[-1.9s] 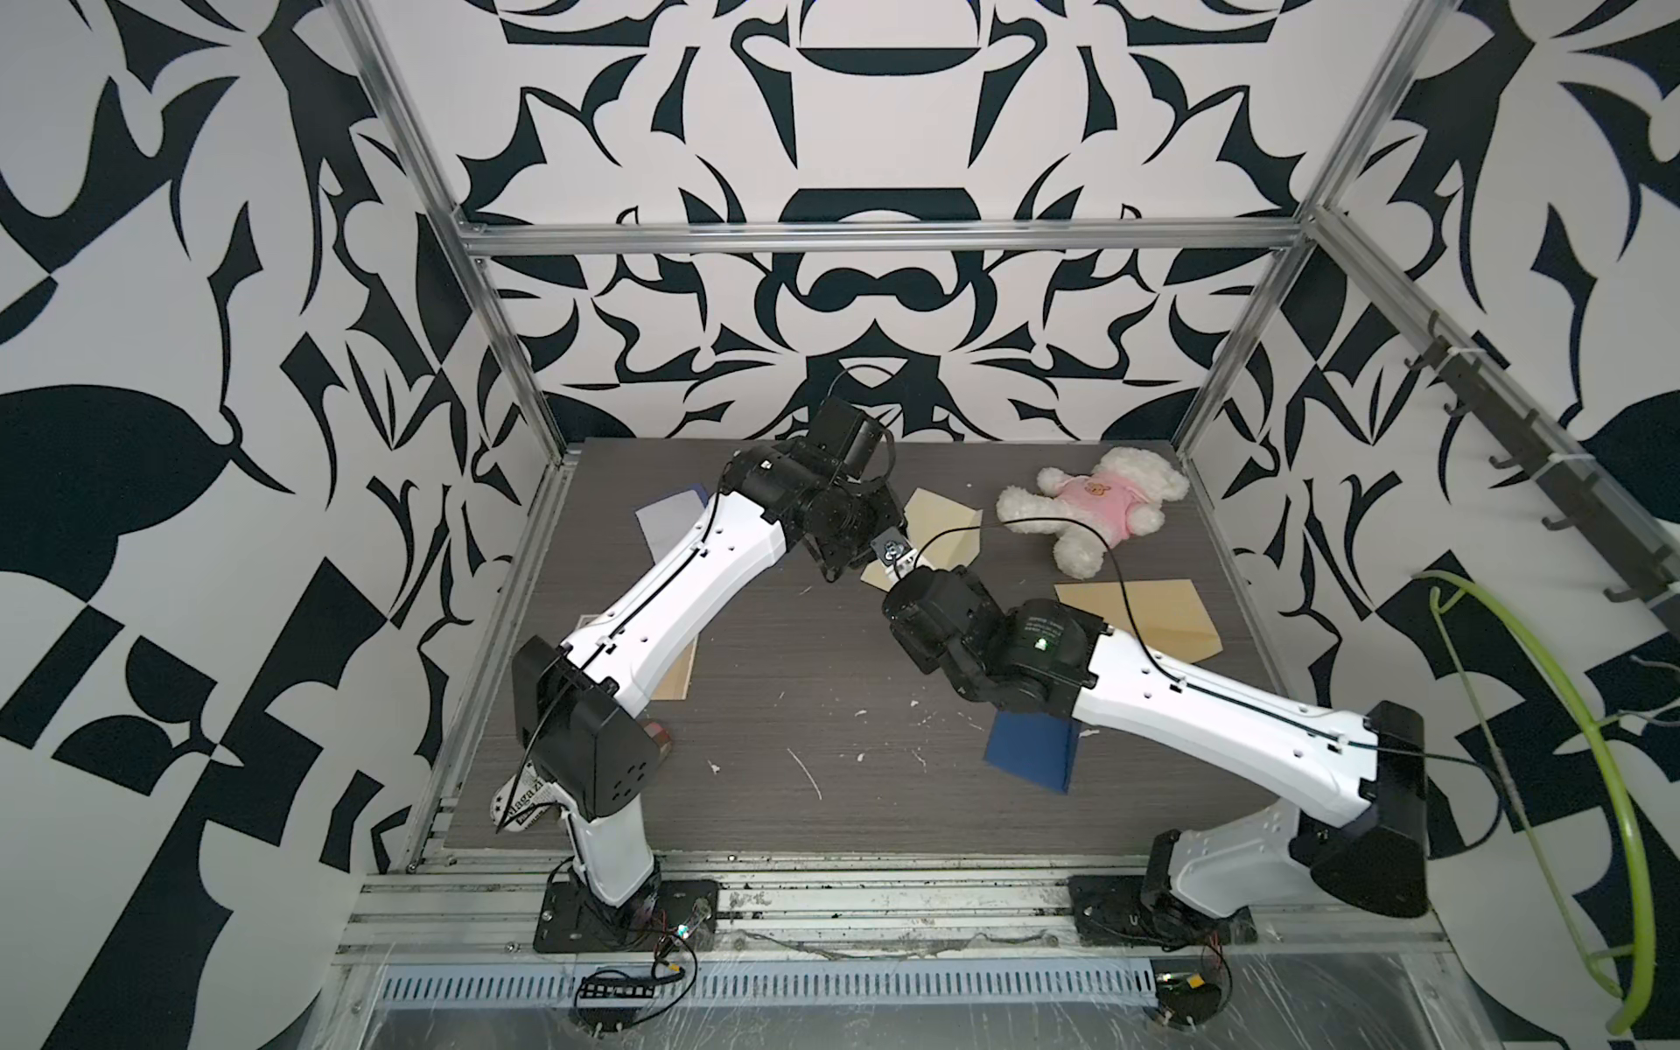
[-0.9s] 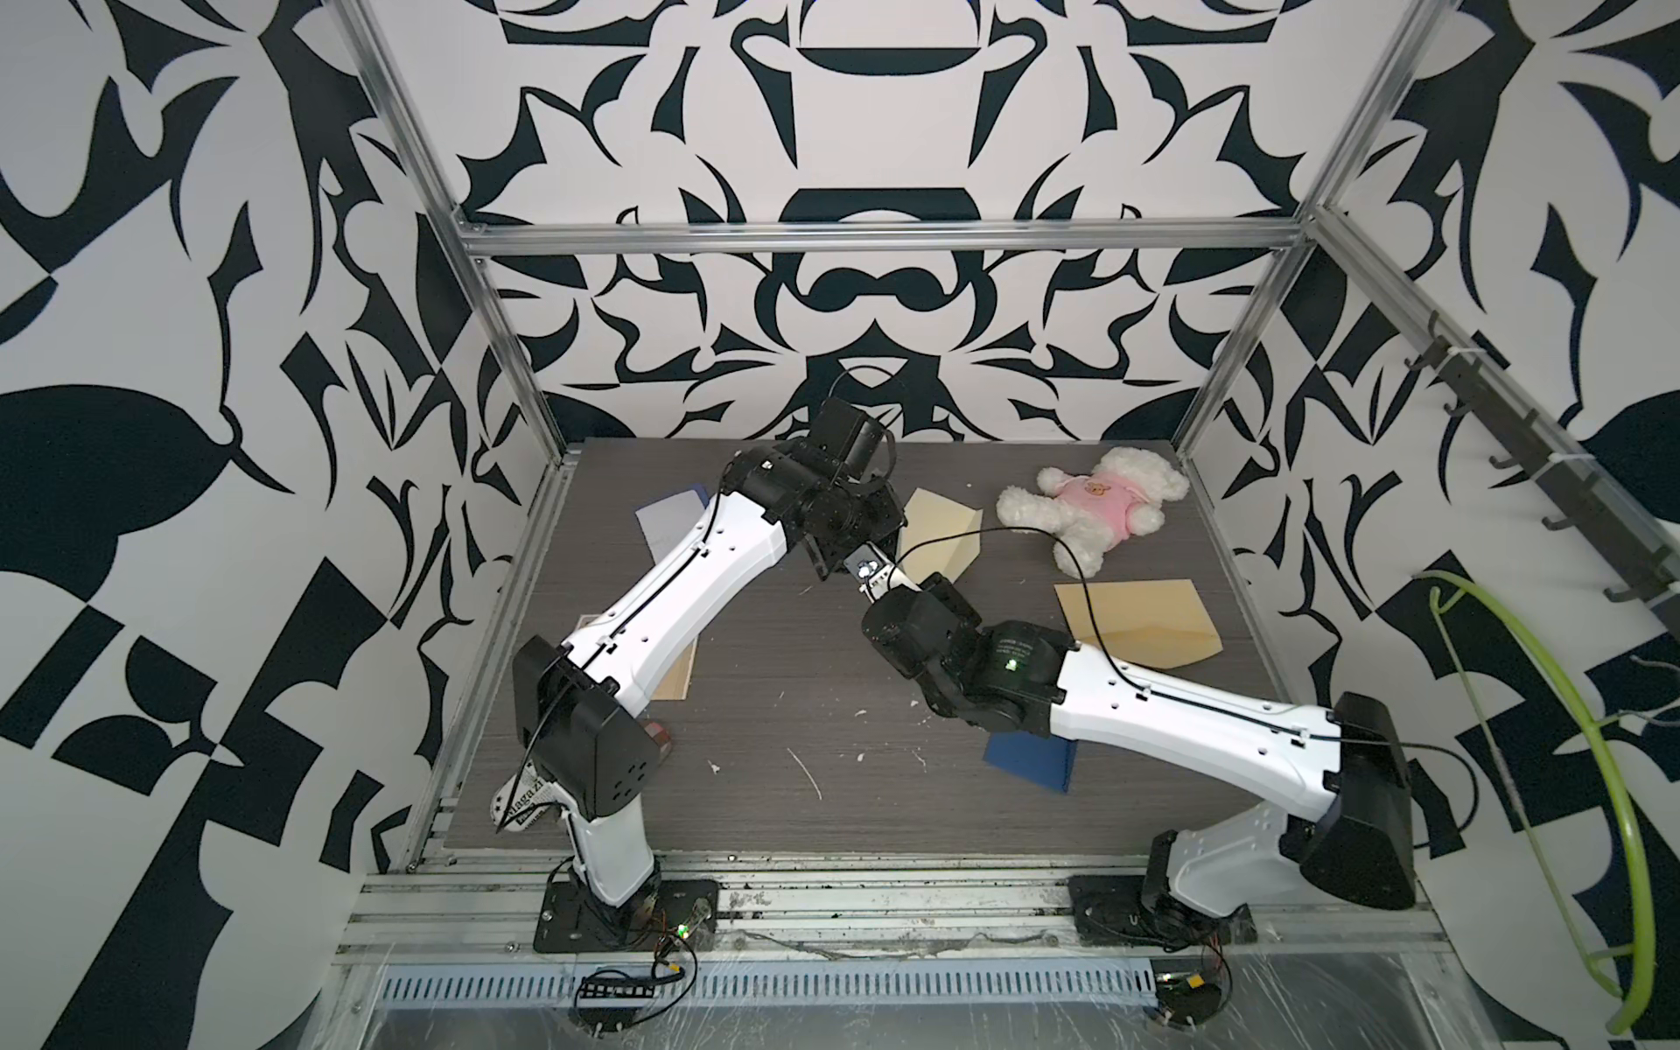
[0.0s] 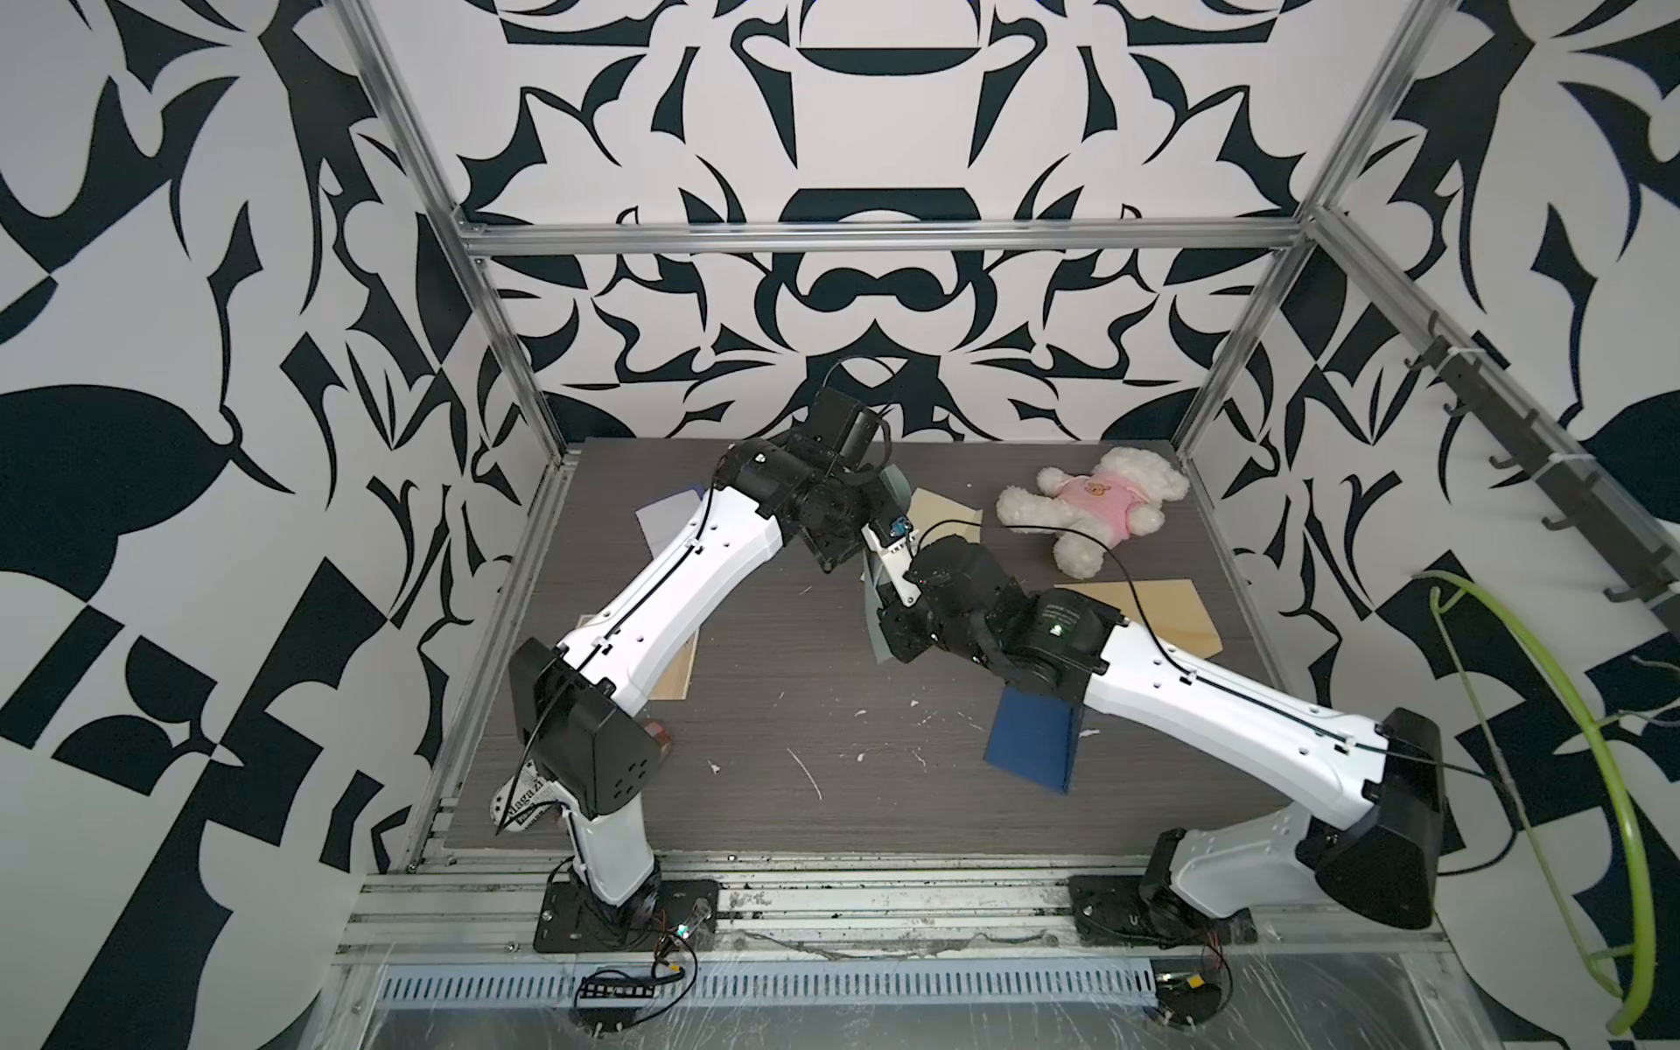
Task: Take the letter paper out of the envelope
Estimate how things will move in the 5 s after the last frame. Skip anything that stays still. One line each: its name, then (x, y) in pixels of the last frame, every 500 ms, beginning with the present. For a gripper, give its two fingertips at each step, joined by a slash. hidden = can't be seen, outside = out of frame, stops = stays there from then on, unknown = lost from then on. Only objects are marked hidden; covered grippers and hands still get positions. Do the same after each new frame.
light blue envelope: (890, 570) (899, 563) (916, 575) (954, 601) (989, 626) (980, 649) (970, 656) stops
white letter paper with green border: hidden hidden hidden hidden (886, 503) (869, 573) (864, 601) (868, 601) (894, 566) (925, 552) (930, 548)
left gripper: (882, 535)/(890, 528) (887, 527)/(893, 522) (890, 514)/(895, 509) (879, 493)/(884, 488) (868, 477)/(873, 472) (855, 546)/(858, 541) (851, 575)/(853, 570) (855, 575)/(858, 570) (881, 537)/(883, 532) (902, 521)/(904, 516) (906, 518)/(909, 513)
right gripper: (887, 588)/(892, 583) (897, 583)/(902, 578) (921, 588)/(927, 583) (959, 619)/(963, 614) (994, 650)/(997, 644) (987, 670)/(990, 665) (985, 676)/(988, 668) (994, 656)/(999, 640) (986, 577)/(983, 564) (975, 570)/(970, 552) (971, 570)/(964, 550)

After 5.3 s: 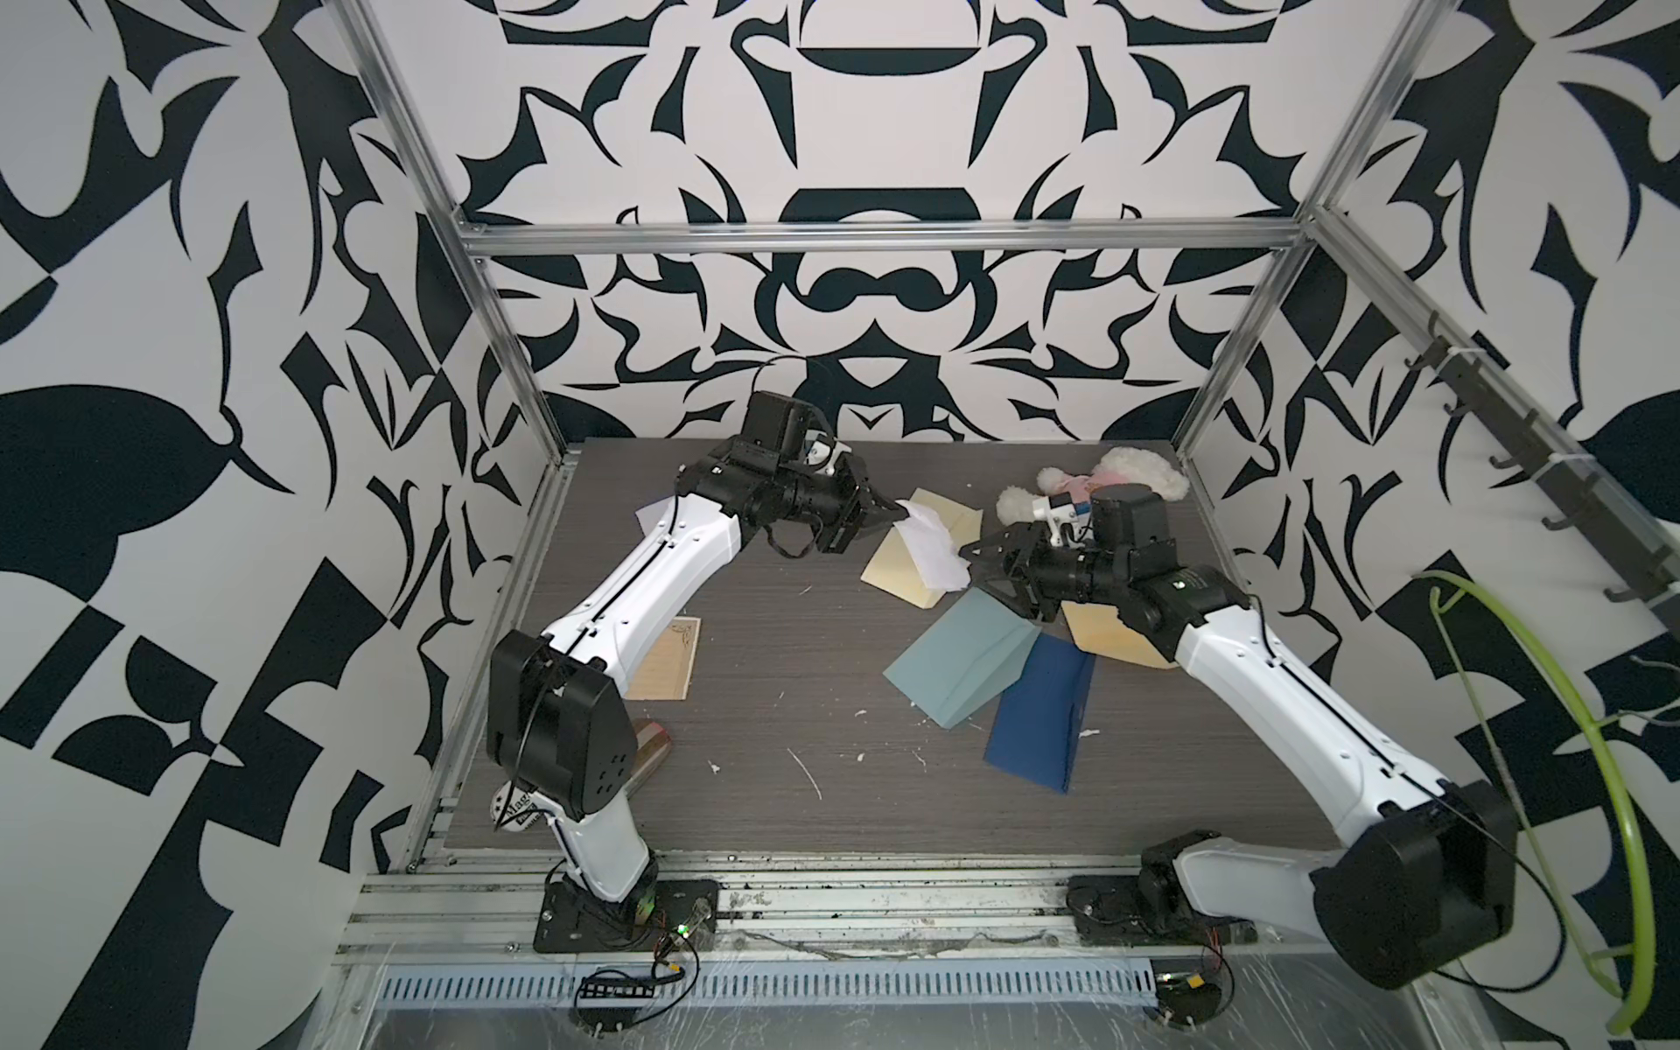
right gripper: (969, 570)/(961, 549) (969, 570)/(959, 547) (969, 571)/(960, 550) (969, 572)/(961, 549) (971, 572)/(963, 551) (966, 563)/(955, 545) (964, 545)/(956, 535) (978, 538)/(972, 525) (987, 531)/(981, 518) (982, 529)/(974, 517) (970, 537)/(963, 528)

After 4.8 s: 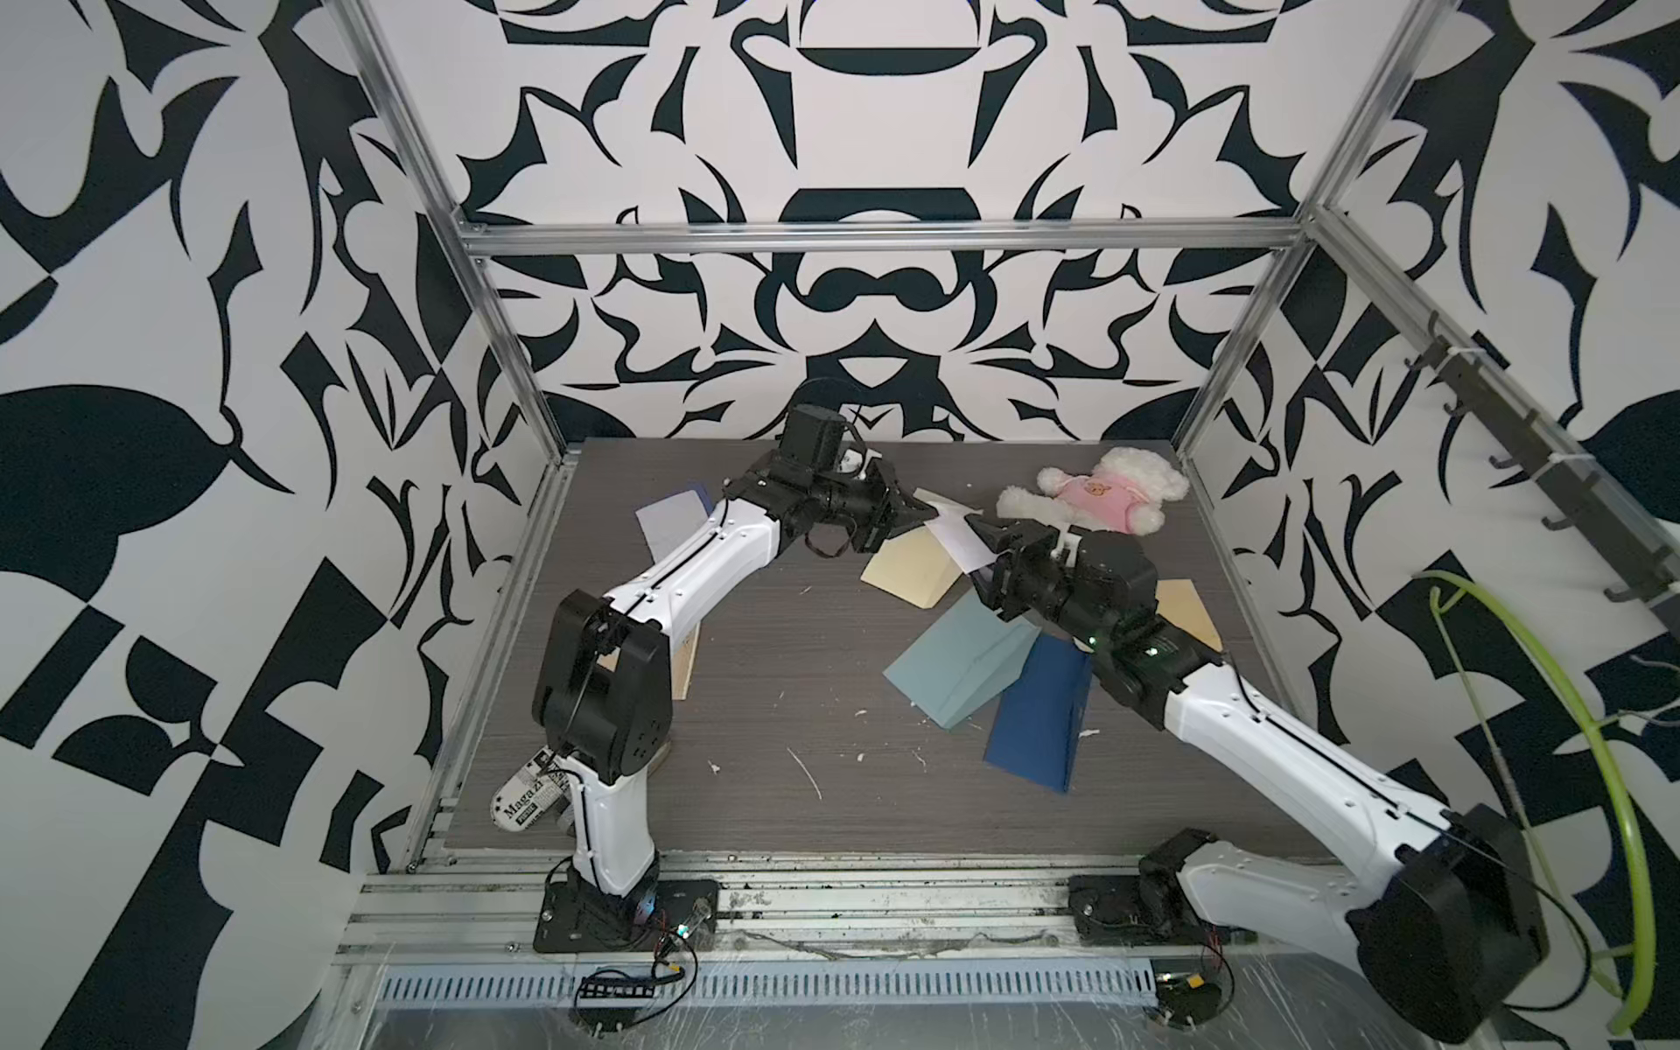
white letter paper with green border: (958, 530) (958, 530) (975, 528) (985, 490) (951, 500) (933, 505) (928, 507) (928, 507) (929, 516) (917, 519) (898, 514)
left gripper: (935, 514)/(937, 509) (935, 514)/(937, 509) (918, 531)/(939, 499) (918, 494)/(928, 481) (928, 511)/(933, 499) (929, 516)/(932, 507) (925, 514)/(928, 507) (927, 514)/(928, 507) (929, 518)/(931, 511) (916, 516)/(918, 511) (894, 509)/(896, 504)
right gripper: (974, 530)/(966, 520) (965, 548)/(959, 539) (976, 529)/(973, 521) (989, 493)/(987, 485) (961, 488)/(959, 480) (948, 483)/(946, 475) (948, 493)/(948, 486) (953, 513)/(952, 507) (955, 527)/(953, 520) (960, 536)/(957, 527) (968, 541)/(963, 531)

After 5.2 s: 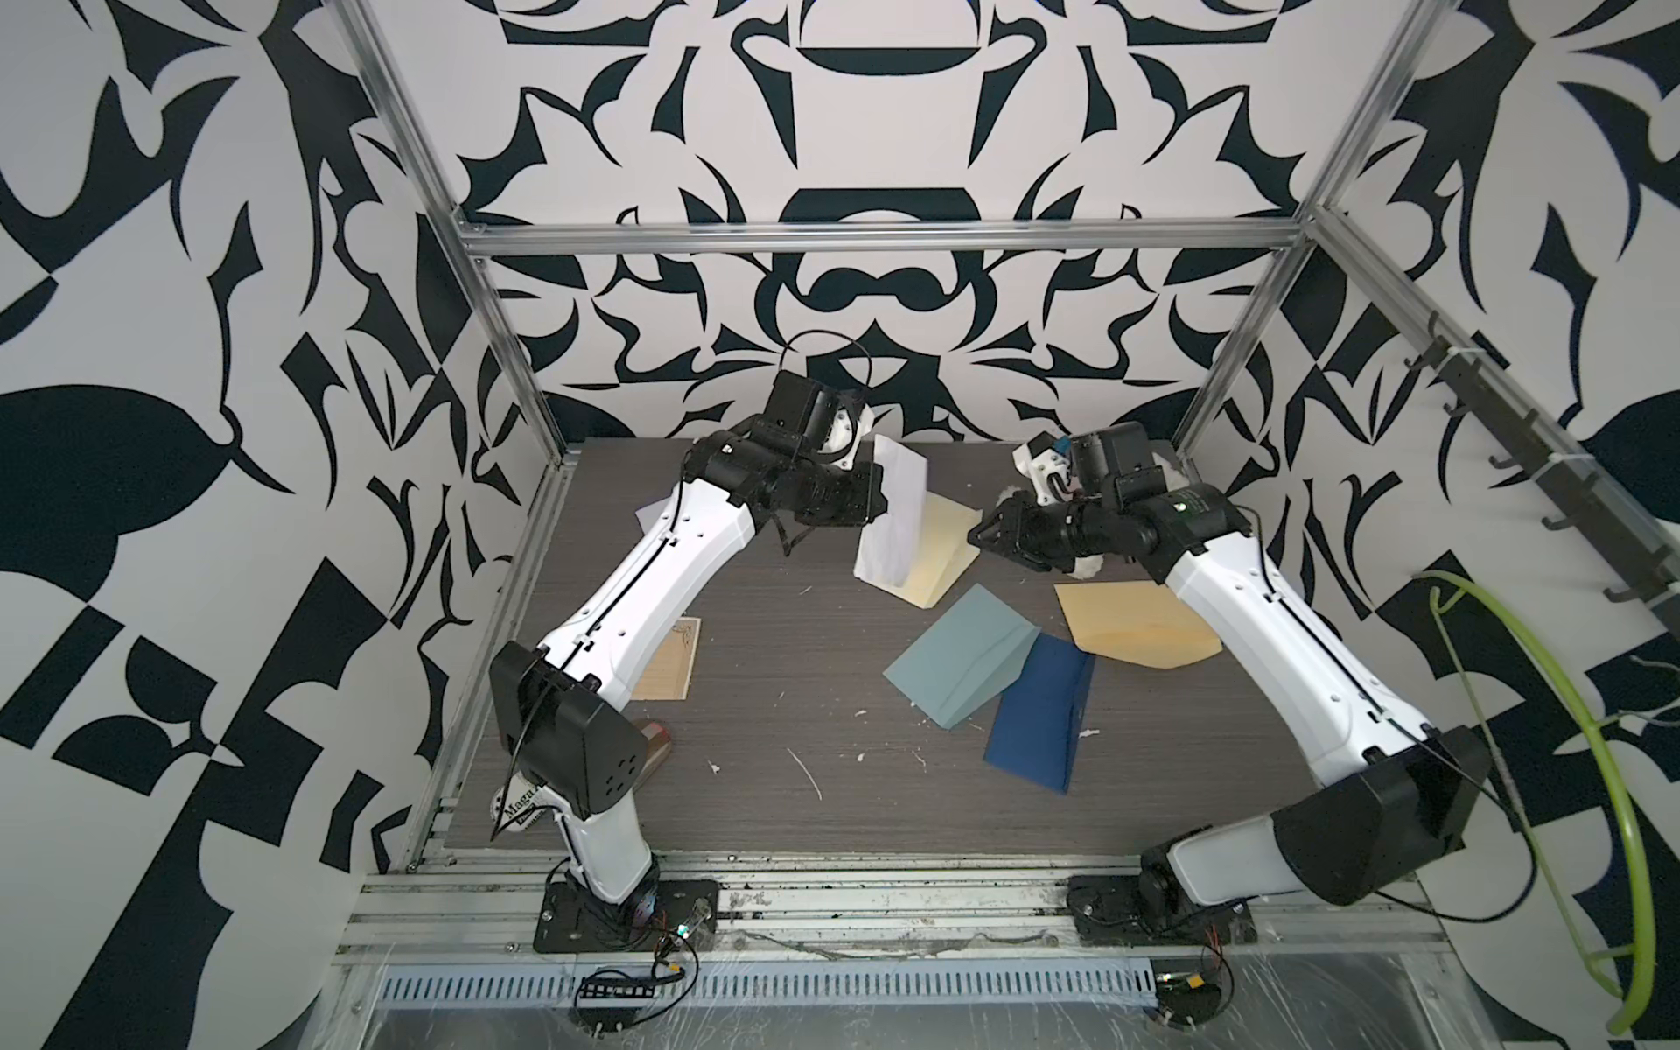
white letter paper with green border: (890, 512) (825, 616) (760, 720) (743, 753) stops
left gripper: (885, 507)/(887, 501) (831, 600)/(834, 595) (778, 694)/(781, 689) (771, 743)/(776, 738) (775, 753)/(782, 747) (771, 753)/(783, 743) (770, 751)/(784, 737) (780, 739)/(794, 720) (809, 723)/(816, 701) (833, 715)/(839, 692) (844, 706)/(851, 685)
right gripper: (971, 543)/(966, 533) (976, 561)/(972, 549) (981, 578)/(978, 565) (979, 583)/(977, 570) (987, 599)/(983, 586) (1004, 623)/(999, 610) (1033, 643)/(1028, 628) (1058, 671)/(1053, 656) (1059, 704)/(1054, 689) (1065, 714)/(1062, 703) (1078, 691)/(1077, 682)

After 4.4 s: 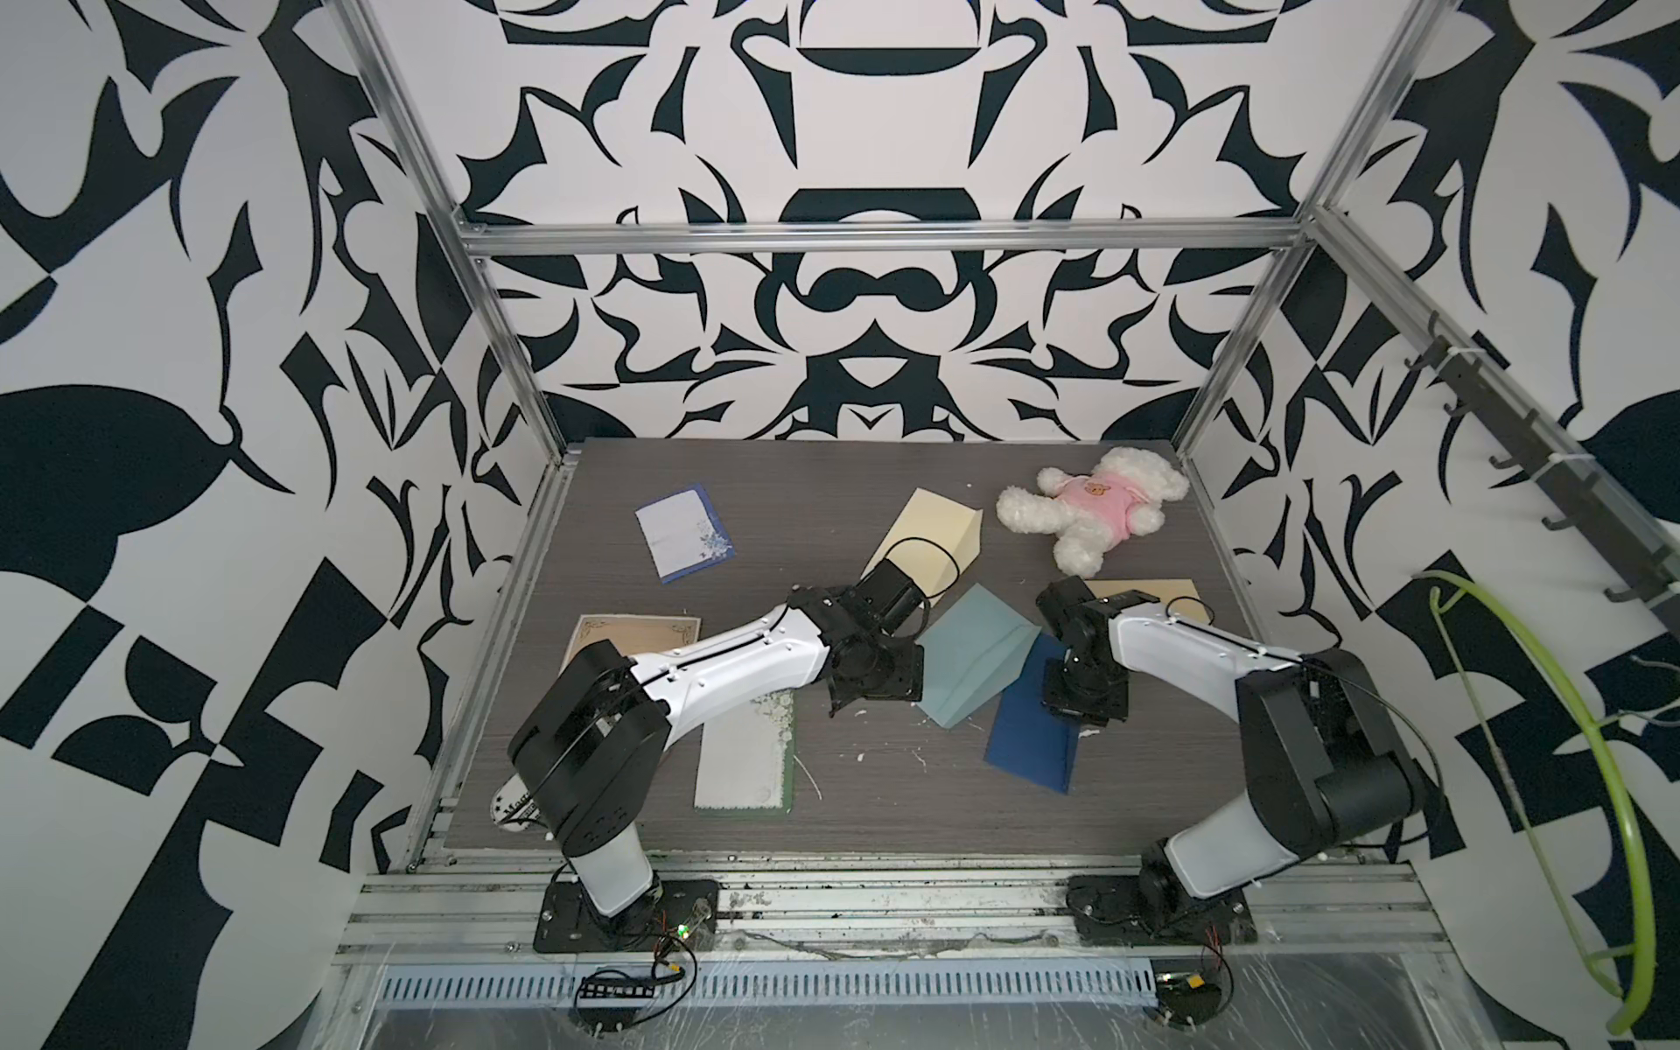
dark blue envelope: (1040, 714) (1063, 696) (1087, 678) (1054, 587) (958, 503) (918, 484) (905, 491) (898, 487) (897, 470) (896, 461) (895, 453)
left gripper: (832, 717)/(837, 693) (842, 708)/(850, 686) (852, 699)/(862, 679) (871, 654)/(886, 636) (897, 514)/(905, 498) (886, 506)/(889, 493) (873, 496)/(876, 486) (865, 483)/(867, 474) (866, 465)/(868, 454) (865, 456)/(866, 446) (864, 447)/(864, 437)
right gripper: (1063, 717)/(1060, 706) (1077, 694)/(1075, 685) (1090, 672)/(1090, 663) (1073, 595)/(1073, 587) (990, 505)/(987, 500) (952, 483)/(952, 475) (939, 487)/(936, 481) (932, 491)/(932, 486) (936, 489)/(935, 482) (930, 494)/(929, 480) (925, 498)/(922, 478)

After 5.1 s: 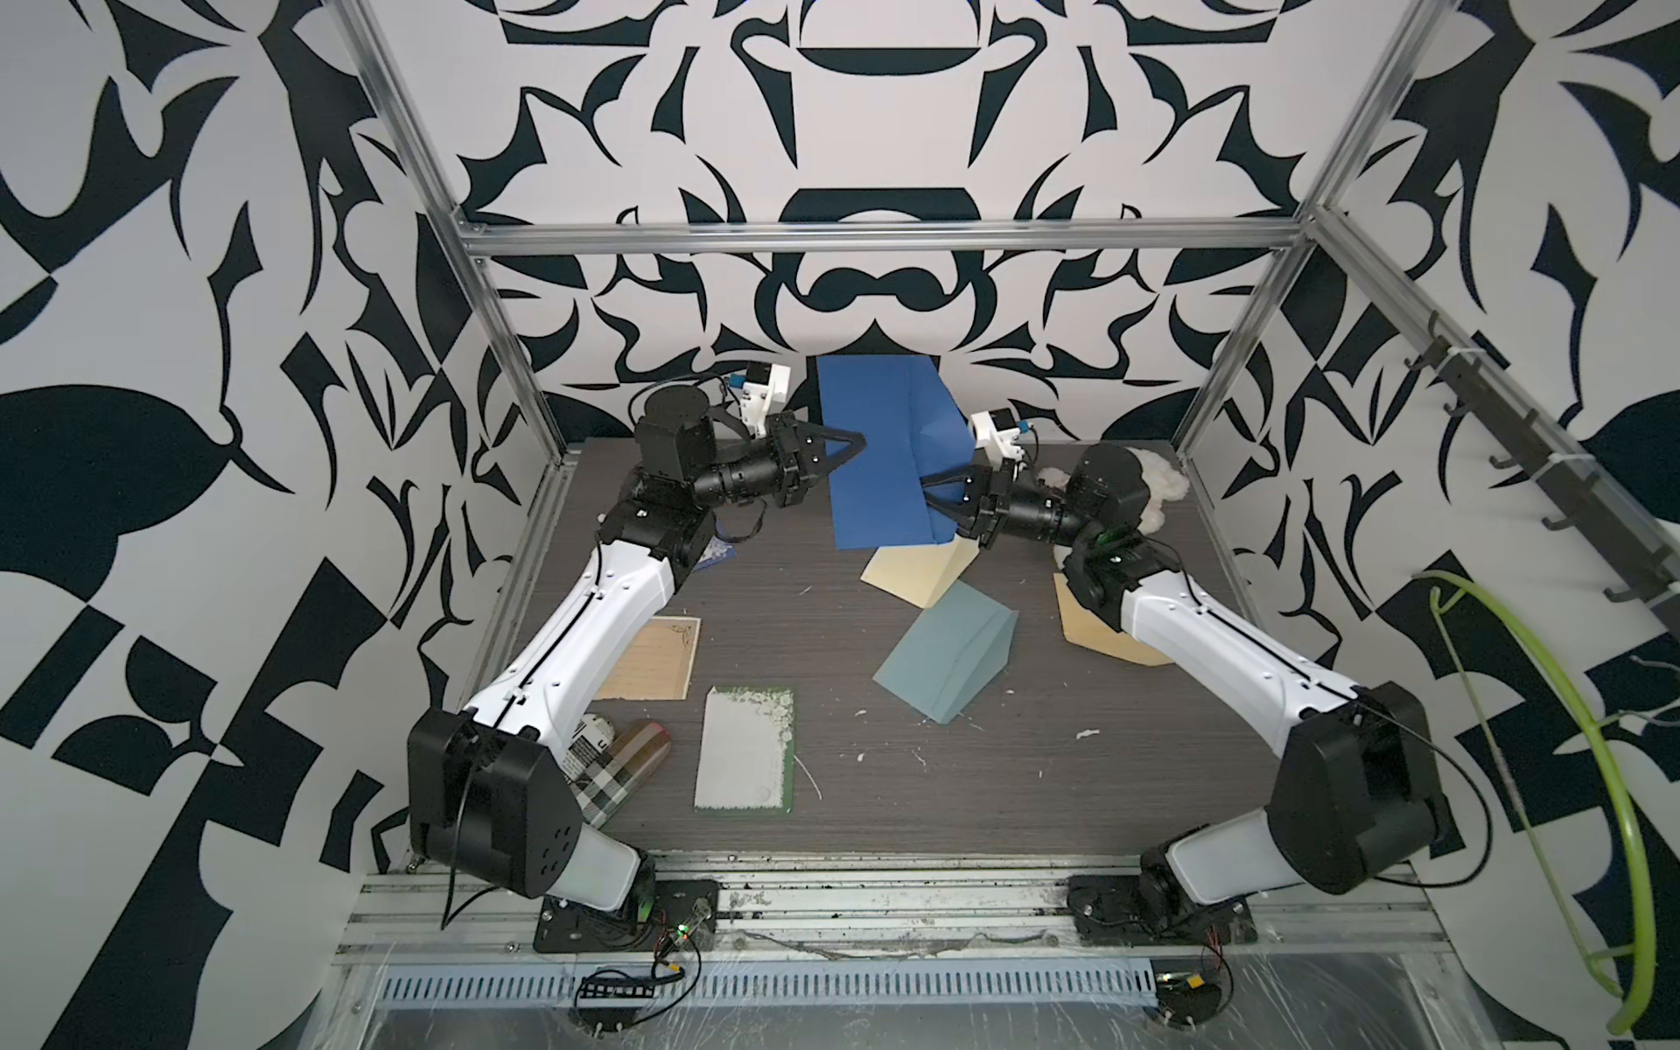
dark blue envelope: (895, 451) (913, 475) (931, 498) (942, 516) (930, 512) (924, 513) (924, 519) (924, 525) (921, 533) (909, 545) (902, 548)
left gripper: (864, 446)/(864, 436) (884, 462)/(885, 451) (905, 478)/(907, 466) (921, 491)/(924, 478) (921, 495)/(924, 481) (921, 500)/(924, 487) (918, 506)/(922, 493) (916, 512)/(920, 499) (910, 520)/(916, 506) (896, 529)/(904, 516) (891, 532)/(899, 519)
right gripper: (924, 499)/(921, 478) (937, 523)/(934, 504) (950, 548)/(948, 530) (958, 566)/(955, 551) (947, 562)/(944, 549) (942, 562)/(939, 549) (940, 565)/(938, 553) (938, 568)/(936, 556) (933, 571)/(931, 561) (916, 577)/(916, 567) (907, 577)/(907, 567)

